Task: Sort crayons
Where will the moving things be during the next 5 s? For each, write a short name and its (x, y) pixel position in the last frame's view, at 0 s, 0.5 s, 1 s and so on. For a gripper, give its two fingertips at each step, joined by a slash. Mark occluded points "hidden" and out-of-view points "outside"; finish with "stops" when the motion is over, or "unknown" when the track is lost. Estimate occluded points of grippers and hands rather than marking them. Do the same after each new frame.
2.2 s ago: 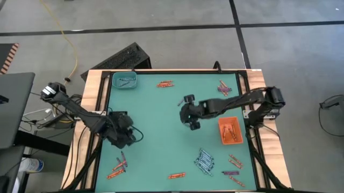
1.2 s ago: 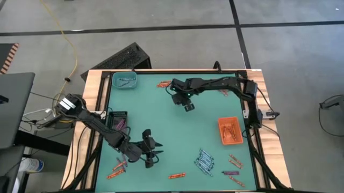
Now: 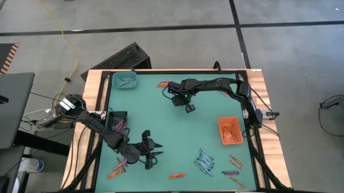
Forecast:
purple crayon: hidden hidden (168, 131) (164, 142) (162, 145) (162, 146) (162, 145) (146, 137) (130, 129) (121, 124) hidden
robot's left gripper: (163, 147)/(164, 152) (161, 140)/(162, 145) (158, 135)/(160, 140) (159, 138)/(161, 143) (162, 144)/(163, 150) (163, 147)/(163, 149) (163, 146)/(163, 146) (148, 124)/(148, 124) (123, 116)/(123, 116) (118, 119)/(118, 119) (119, 119)/(122, 122)
robot's right gripper: (182, 104)/(182, 104) (176, 113)/(176, 113) (167, 131)/(167, 131) (166, 143)/(166, 143) (162, 144)/(162, 144) (162, 145)/(162, 145) (164, 140)/(163, 136) (177, 133)/(176, 124) (183, 136)/(181, 128) (184, 138)/(182, 130) (185, 141)/(182, 133)

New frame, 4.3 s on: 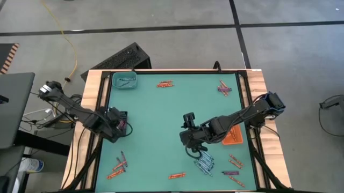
robot's left gripper: (119, 120)/(119, 120) (119, 120)/(121, 121) (126, 122)/(128, 126) (126, 151)/(127, 155) (126, 164)/(127, 169) (122, 161)/(124, 166) (123, 161)/(125, 166) (123, 161)/(125, 166) (123, 161)/(125, 164) (125, 162)/(125, 162) (124, 159)/(124, 159)
robot's right gripper: (183, 136)/(181, 128) (185, 141)/(182, 133) (185, 142)/(183, 134) stops

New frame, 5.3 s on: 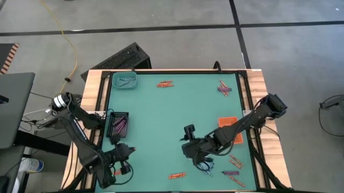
orange crayon: (133, 149) (161, 147) (174, 152) hidden hidden hidden hidden hidden hidden hidden (228, 128)
robot's left gripper: (136, 150)/(136, 150) (164, 147)/(164, 147) (175, 153)/(175, 153) (176, 156)/(176, 156) (176, 152)/(176, 155) (170, 145)/(170, 153) (166, 145)/(165, 152) (164, 146)/(163, 152) (164, 148)/(163, 155) stops
robot's right gripper: (182, 150)/(180, 141) (176, 158)/(174, 149) (172, 158)/(171, 149) (170, 157)/(170, 152) (173, 152)/(173, 151) (205, 133)/(205, 133) (231, 129)/(232, 129) (231, 130)/(231, 129) (231, 132)/(235, 129) (220, 136)/(222, 133) (212, 154)/(213, 150)

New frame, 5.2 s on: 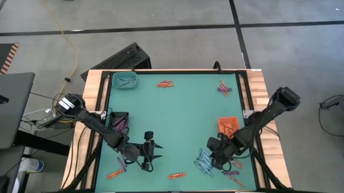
blue crayon: (206, 153) (206, 153) (206, 153) (206, 153) hidden hidden hidden (179, 144) (175, 144) (173, 145) (171, 146)
robot's right gripper: (210, 157)/(211, 153) (209, 158)/(210, 153) (208, 156)/(209, 152) (208, 153)/(210, 149) (208, 152)/(208, 149) (206, 149)/(206, 149) (192, 145)/(192, 145) (180, 143)/(180, 143) (172, 145)/(172, 145) (170, 144)/(170, 144) (169, 146)/(169, 146)

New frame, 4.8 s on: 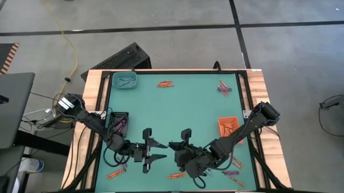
blue crayon: (171, 145) (170, 146) (169, 147) (169, 147) (167, 129) hidden hidden hidden hidden hidden hidden
robot's left gripper: (167, 147)/(167, 154) (167, 147)/(167, 155) (169, 148)/(169, 152) (168, 149)/(168, 150) (168, 128)/(168, 128) (150, 95)/(150, 95) (134, 80)/(134, 80) (129, 81)/(129, 81) (129, 82)/(129, 82) (128, 80)/(128, 81) (128, 75)/(130, 79)
robot's right gripper: (169, 144)/(169, 144) (169, 145)/(169, 145) (168, 145)/(168, 145) (168, 145)/(168, 144) (173, 131)/(175, 122) (177, 127)/(179, 119) (177, 128)/(179, 120) (176, 131)/(179, 123) stops

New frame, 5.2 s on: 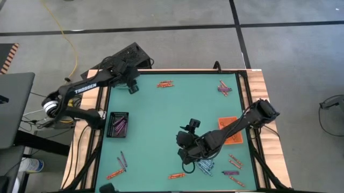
robot's left gripper: (134, 75)/(136, 79) (151, 98)/(151, 104) (154, 127)/(153, 132) (148, 138)/(146, 143) (143, 141)/(141, 146) (142, 143)/(140, 147) (143, 142)/(140, 147) (144, 141)/(141, 146) (146, 140)/(144, 145) (147, 138)/(146, 143) (148, 138)/(146, 143)
robot's right gripper: (177, 135)/(180, 127) (175, 138)/(179, 130) (173, 135)/(179, 129) (168, 126)/(174, 122) (162, 123)/(169, 119) (161, 128)/(167, 124) (162, 140)/(167, 133) (174, 152)/(178, 144) (201, 153)/(205, 146) (210, 158)/(214, 151) (209, 157)/(213, 151)

